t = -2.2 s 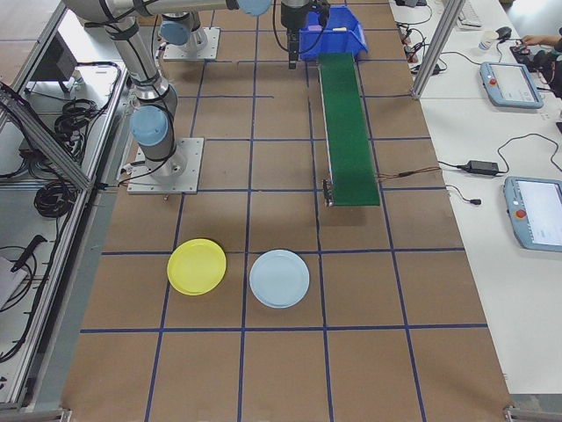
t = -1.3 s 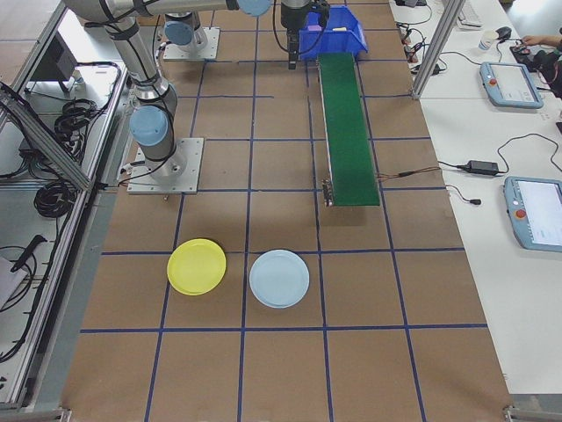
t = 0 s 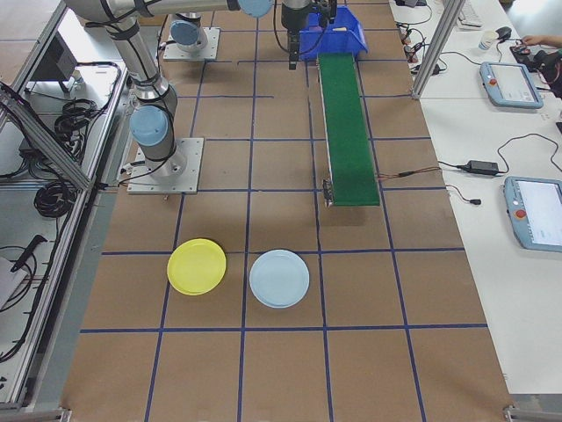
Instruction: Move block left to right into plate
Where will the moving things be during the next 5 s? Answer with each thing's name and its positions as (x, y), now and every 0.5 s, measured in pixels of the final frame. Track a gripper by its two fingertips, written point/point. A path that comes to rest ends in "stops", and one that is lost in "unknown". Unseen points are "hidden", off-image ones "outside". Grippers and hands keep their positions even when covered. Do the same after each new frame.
purple block: hidden hidden hidden hidden hidden hidden hidden (342, 40) (342, 52) (342, 60) (343, 65)
right gripper: (333, 22)/(332, 17) (337, 16)/(336, 11) (340, 10)/(340, 5) outside outside outside outside (341, 44)/(340, 37) (341, 45)/(340, 38) (345, 32)/(343, 26) (351, 11)/(349, 6)

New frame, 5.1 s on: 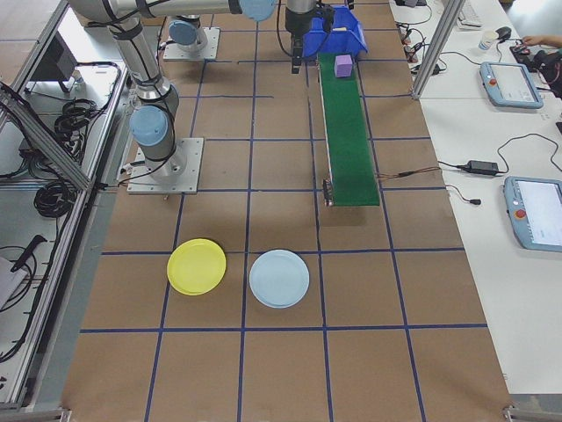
purple block: (343, 66) (344, 70) (345, 75) (346, 80) (347, 85) (347, 91) (348, 97) (349, 102) hidden hidden hidden
yellow block: (339, 34) hidden hidden hidden (339, 34) (341, 29) (344, 21) (346, 12) (339, 31) (338, 46) (341, 55)
left gripper: (295, 73)/(297, 66) (314, 91)/(318, 82) (328, 113)/(332, 103) (337, 138)/(341, 128) (347, 164)/(350, 153) (351, 173)/(353, 161) stops
right gripper: (351, 9)/(350, 4) outside outside outside (347, 29)/(342, 25) (348, 25)/(343, 20) (350, 18)/(345, 13) (352, 11)/(347, 6) (345, 30)/(341, 23) (342, 33)/(339, 26) (342, 22)/(340, 15)

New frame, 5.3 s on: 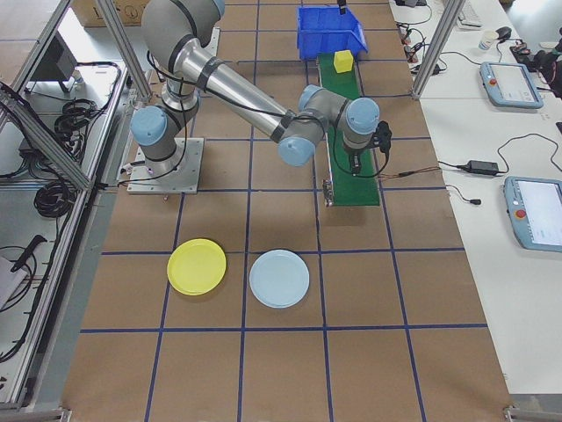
purple block: hidden hidden hidden hidden (357, 161) (357, 165) (358, 172) (356, 181) (348, 192) (317, 230) (297, 255)
yellow block: (343, 62) (344, 67) (345, 72) (346, 77) (347, 83) (347, 88) (348, 93) (349, 99) (349, 104) (351, 111) (352, 118)
left gripper: (356, 174)/(356, 163) (357, 174)/(356, 163) (358, 175)/(357, 163) (360, 176)/(358, 164) (363, 179)/(360, 166) (365, 182)/(362, 169) (366, 185)/(363, 173) (364, 190)/(361, 178) (355, 198)/(354, 187) (325, 239)/(322, 227) (306, 263)/(303, 250)

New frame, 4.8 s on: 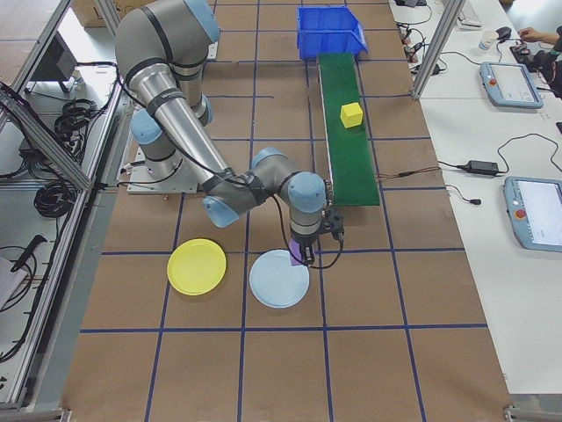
purple block: (300, 252) (293, 259) (286, 265) (279, 271) stops
yellow block: (351, 115) (352, 122) (353, 128) (354, 135) (355, 143) (355, 151) (357, 157) (358, 163) (359, 167) (358, 170) (357, 173)
left gripper: (308, 262)/(305, 250) (305, 263)/(302, 251) (301, 265)/(299, 252) (301, 262)/(299, 249) (330, 224)/(327, 211) (360, 186)/(355, 173) (366, 179)/(361, 167) (366, 181)/(361, 168) (365, 181)/(361, 169) stops

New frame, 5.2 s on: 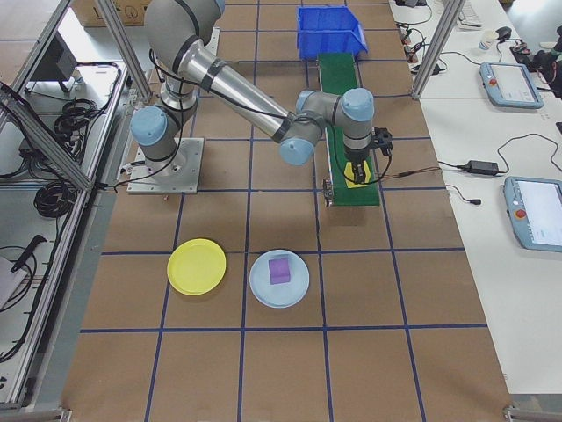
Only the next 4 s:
yellow block: (357, 174) (304, 207) (252, 240) (228, 252) (216, 256) (205, 260) stops
left gripper: (360, 182)/(357, 171) (303, 217)/(303, 204) (246, 251)/(250, 238) (226, 263)/(232, 250) (222, 265)/(229, 252) (218, 266)/(226, 254) (267, 219)/(271, 208) (299, 159)/(303, 148) (307, 127)/(312, 118)

